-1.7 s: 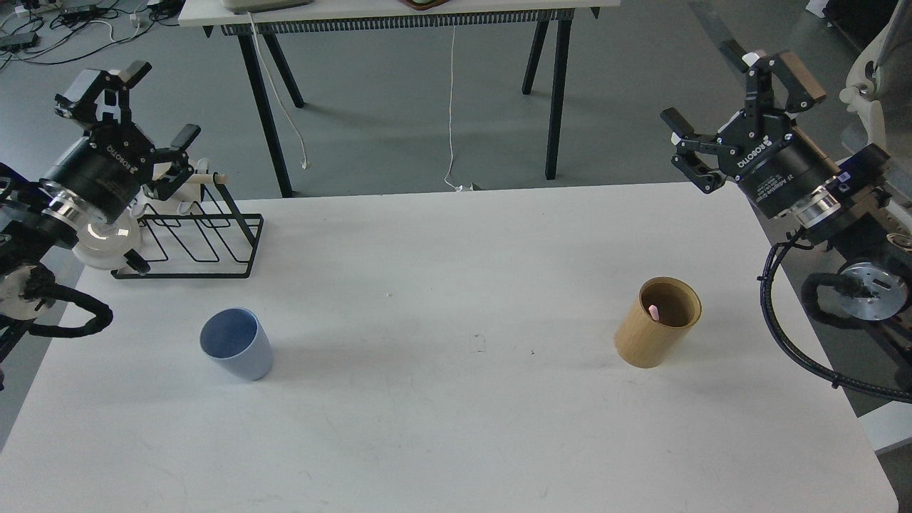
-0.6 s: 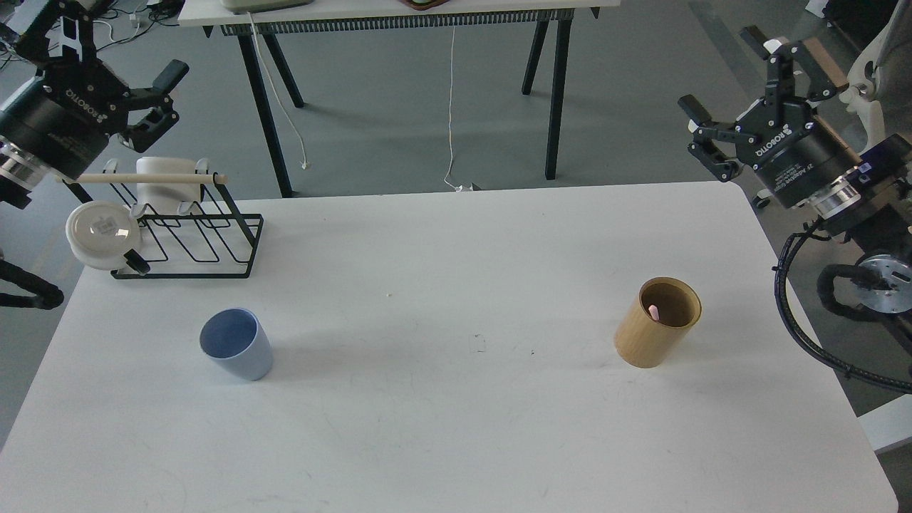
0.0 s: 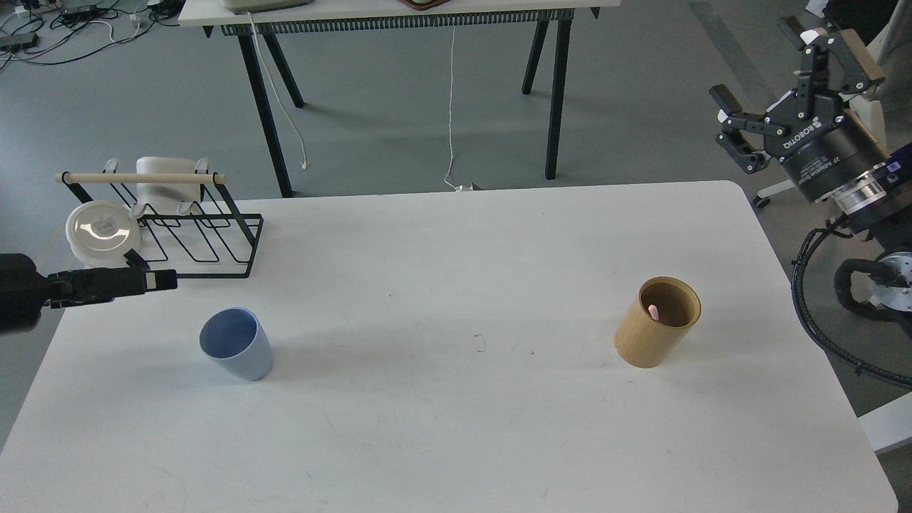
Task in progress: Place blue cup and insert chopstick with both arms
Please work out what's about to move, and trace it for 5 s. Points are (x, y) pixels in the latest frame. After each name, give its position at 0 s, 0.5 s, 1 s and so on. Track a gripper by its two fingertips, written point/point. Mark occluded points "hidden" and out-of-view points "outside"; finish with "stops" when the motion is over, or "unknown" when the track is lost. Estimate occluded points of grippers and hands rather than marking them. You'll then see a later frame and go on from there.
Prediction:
blue cup: (237, 343) (237, 343) (237, 343) (237, 343) (237, 343) (247, 324) (379, 264) (442, 291) (442, 314) (447, 319) (452, 323)
robot's left gripper: (166, 280)/(124, 287) (192, 321)/(147, 323) (209, 326)/(165, 329) (228, 327)/(197, 328) (214, 329)/(211, 330) (210, 322)/(210, 322) (359, 207)/(358, 207) (425, 267)/(425, 267) (441, 293)/(439, 290) (457, 293)/(440, 272) (457, 168)/(424, 177)
robot's right gripper: (785, 16)/(719, 81) (791, 23)/(726, 86) (801, 21)/(736, 85) (805, 26)/(741, 90) (809, 27)/(744, 91) (824, 22)/(758, 86) outside/(904, 64) outside/(902, 79) outside/(901, 91) outside/(900, 93) (844, 76)/(814, 135)

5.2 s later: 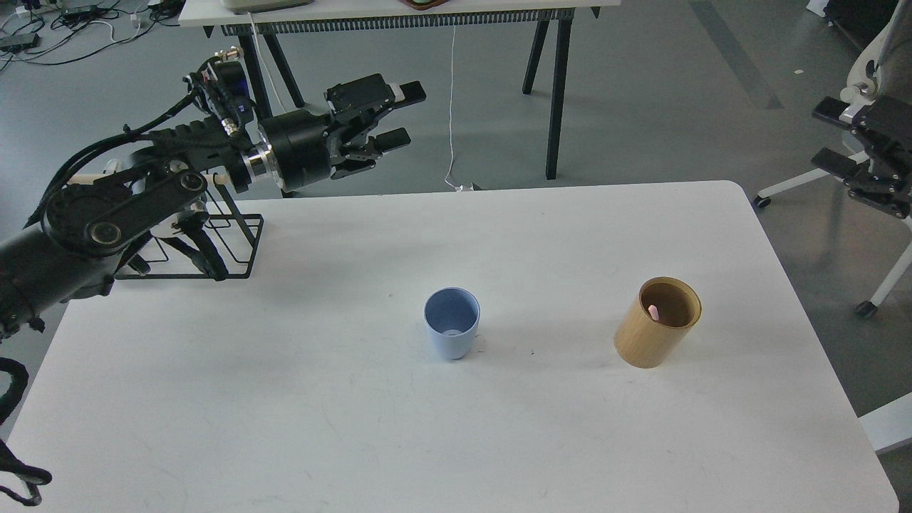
pink chopstick: (654, 322) (654, 322) (654, 322) (654, 322) (654, 322) (654, 322) (657, 319) (667, 319) (680, 310) (691, 310) (691, 317)
robot's left gripper: (416, 93)/(403, 137) (373, 49)/(377, 106) (368, 65)/(371, 119) (366, 73)/(369, 127) (363, 88)/(366, 140) (356, 91)/(359, 143) (355, 91)/(357, 143) (356, 93)/(358, 144) (359, 95)/(361, 146) (360, 104)/(361, 154) (359, 108)/(360, 158)
robot's right gripper: (823, 104)/(821, 151) (795, 227)/(849, 198) (707, 338)/(744, 294) (646, 333)/(677, 287) (617, 322)/(636, 295) (621, 317)/(631, 302) (629, 307)/(634, 299) (646, 301)/(648, 298) (665, 274)/(666, 274) (674, 269)/(684, 260) (672, 294)/(692, 274)

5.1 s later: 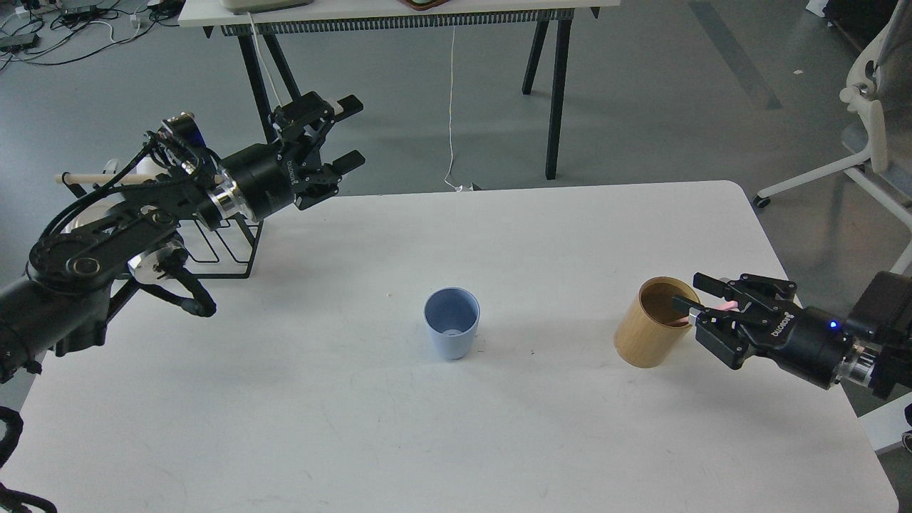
pink chopstick: (690, 319) (692, 320) (694, 321) (694, 318) (706, 275) (698, 227) (617, 210) (498, 246) (470, 284) (477, 318) (478, 317)
robot's left gripper: (358, 111)/(360, 161) (359, 113)/(360, 163) (359, 114)/(360, 164) (360, 115)/(361, 164) (359, 121)/(360, 171) (356, 133)/(357, 181) (355, 136)/(356, 184) (355, 144)/(356, 192) stops
robot's right gripper: (673, 302)/(695, 281) (684, 317)/(697, 303) (688, 311)/(692, 307) (690, 306)/(692, 305) (711, 257)/(711, 257) (709, 200)/(709, 200) (616, 174)/(617, 174) (487, 225)/(487, 225) (466, 262)/(468, 259) (445, 288)/(474, 242) (524, 116)/(559, 109)

